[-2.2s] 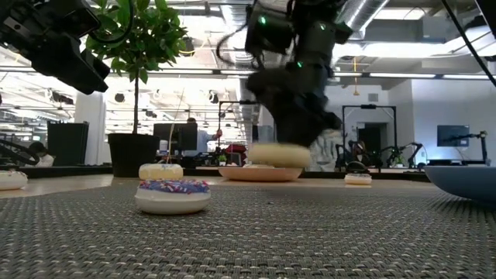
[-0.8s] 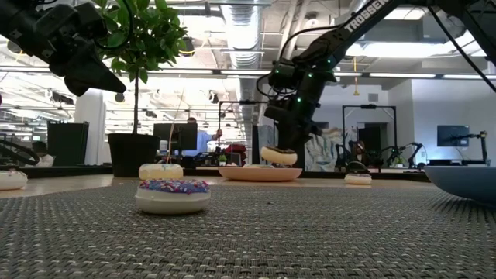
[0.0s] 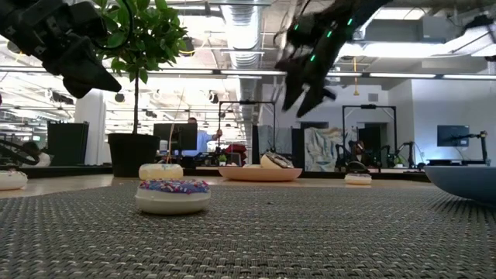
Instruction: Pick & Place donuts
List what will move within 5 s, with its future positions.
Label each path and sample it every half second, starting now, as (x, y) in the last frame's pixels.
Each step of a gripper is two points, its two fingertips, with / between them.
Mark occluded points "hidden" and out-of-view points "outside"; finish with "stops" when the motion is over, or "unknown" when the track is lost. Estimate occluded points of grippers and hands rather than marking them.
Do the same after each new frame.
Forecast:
robot's left gripper: (121, 88)/(121, 88) (122, 87)/(122, 86) (128, 85)/(127, 83) (140, 73)/(144, 57) (126, 100)/(128, 96) (48, 137)/(51, 138) (1, 160)/(3, 166) (10, 176)/(7, 182) outside (2, 172)/outside (29, 164)/(27, 168)
robot's right gripper: (283, 111)/(295, 117) (323, 108)/(341, 115) (345, 138)/(364, 139) (356, 137)/(368, 136) (361, 138)/(370, 136) (361, 137)/(370, 136) (365, 126)/(378, 128) (373, 105)/(391, 113) (376, 100)/(396, 110) stops

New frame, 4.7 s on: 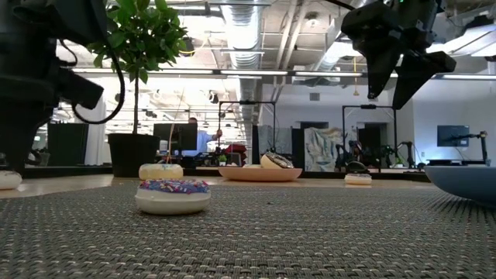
white sprinkled donut: (4, 181) (4, 181) (4, 181) (3, 181) (2, 181) (2, 181) (2, 181) (62, 137) (168, 71) (325, 111) (482, 152)
robot's left gripper: (15, 166)/(11, 170) (37, 164)/(38, 168) (46, 166)/(49, 168) (13, 167)/(22, 171) outside outside outside (1, 173)/(2, 176) (174, 77)/(187, 54) (368, 75)/(404, 51) (473, 154)/outside
robot's right gripper: (375, 100)/(395, 110) (375, 100)/(395, 110) (375, 101)/(395, 110) (375, 100)/(396, 110) (374, 100)/(395, 109) (373, 99)/(393, 109) (370, 98)/(391, 109) (368, 99)/(389, 109) (427, 111)/(440, 109) (434, 91)/(442, 90) (440, 80)/(449, 82)

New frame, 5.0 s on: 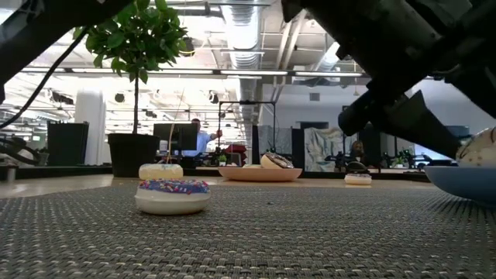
white sprinkled donut: (482, 152) (476, 162) (481, 169) (485, 169) (485, 169) (485, 169) (481, 168) (455, 167) (414, 166) (398, 166) (398, 166)
purple sprinkled donut: (173, 197) (173, 197) (173, 197) (173, 197) (173, 197) (173, 197) (165, 197) (141, 195) (108, 191) (95, 190) (95, 190)
blue plate: (487, 184) (487, 184) (487, 184) (487, 184) (487, 184) (487, 184) (483, 185) (471, 186) (456, 187) (449, 188) (449, 188)
gray woven placemat: (252, 229) (252, 229) (252, 229) (252, 229) (252, 229) (252, 229) (247, 229) (238, 228) (229, 226) (225, 225) (225, 225)
robot's left gripper: (473, 154)/outside (446, 162)/outside (411, 146)/(475, 127) (325, 156)/(333, 157) (292, 176)/(292, 176) (202, 160)/(202, 160) (124, 204)/(124, 204) (87, 214)/(87, 214) (93, 185)/(93, 185) (140, 41)/(140, 41) outside
robot's right gripper: (440, 80)/(449, 82) (441, 81)/(449, 83) (438, 80)/(446, 82) (434, 80)/(444, 82) (433, 79)/(445, 83) (411, 77)/(427, 83) (385, 90)/(402, 97) (376, 87)/(395, 96) (373, 80)/(391, 92) (344, 61)/(360, 79) (292, 50)/(305, 74)

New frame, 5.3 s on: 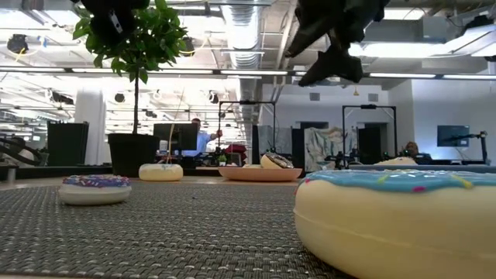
blue frosted donut: (419, 225) (419, 225) (419, 225) (419, 225) (419, 225) (419, 225) (419, 225) (409, 225) (398, 220) (264, 92) (238, 105)
robot's left gripper: (147, 2)/(147, 2) (161, 29)/(161, 29) (156, 30)/(156, 30) (121, 25)/(121, 25) (103, 13)/(103, 13) (103, 9)/(103, 9) (104, 10)/(104, 10) (105, 10)/(105, 10) (105, 10)/(105, 10) (105, 10)/(105, 10) (128, 24)/(128, 24)
robot's right gripper: (289, 60)/(300, 85) (285, 49)/(291, 74) (292, 11)/(290, 27) (349, 2)/(344, 35) (426, 75)/(391, 105) (393, 150)/(369, 157) (407, 166)/(365, 169) (398, 198)/(358, 188) (384, 225)/(360, 212) (245, 88)/(252, 95) (232, 101)/(236, 102)

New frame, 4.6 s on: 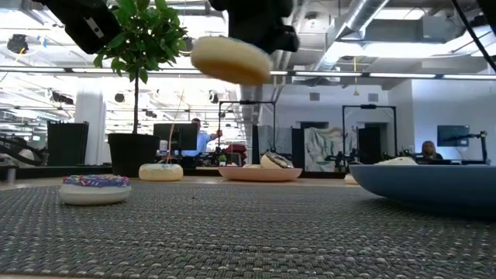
blue frosted donut: (231, 60) (240, 116) (240, 144) (238, 149) (239, 151) (235, 159) stops
robot's left gripper: (105, 10)/(105, 10) (139, 37)/(139, 37) (155, 51)/(155, 51) (155, 52)/(155, 52) (155, 52)/(155, 52) (154, 52)/(154, 52) (154, 52)/(154, 52) (147, 60)/(147, 60) (141, 61)/(141, 61) (155, 73)/(154, 69) (167, 66)/(168, 55)
robot's right gripper: (237, 77)/(243, 83) (234, 109)/(238, 110) (241, 148)/(244, 147) (239, 149)/(242, 147) (239, 150)/(243, 148) (238, 151)/(246, 148) (246, 143)/(253, 139) (260, 123)/(268, 122) (302, 113)/(314, 116) (358, 97)/(382, 105) (363, 146)/(387, 147)

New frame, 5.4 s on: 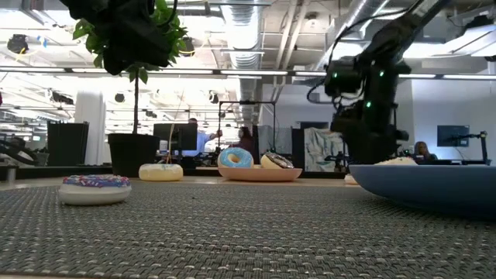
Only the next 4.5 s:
small pale frosted donut: (358, 179) (358, 179) (358, 179) (358, 179) (361, 174) (378, 147) (422, 135) hidden hidden hidden
robot's left gripper: (169, 64)/(171, 52) (170, 66)/(174, 55) (167, 70)/(170, 60) (164, 72)/(167, 62) (162, 74)/(165, 65) (162, 74)/(165, 65) (155, 79)/(156, 70) stops
robot's right gripper: (354, 173)/(373, 173) (349, 186)/(365, 185) (350, 185)/(365, 184) (350, 185)/(366, 185) (352, 184)/(365, 185) (359, 146)/(372, 152) (419, 137)/(439, 147) (429, 176)/(454, 183) (415, 178)/(448, 186) (421, 137)/(452, 149)

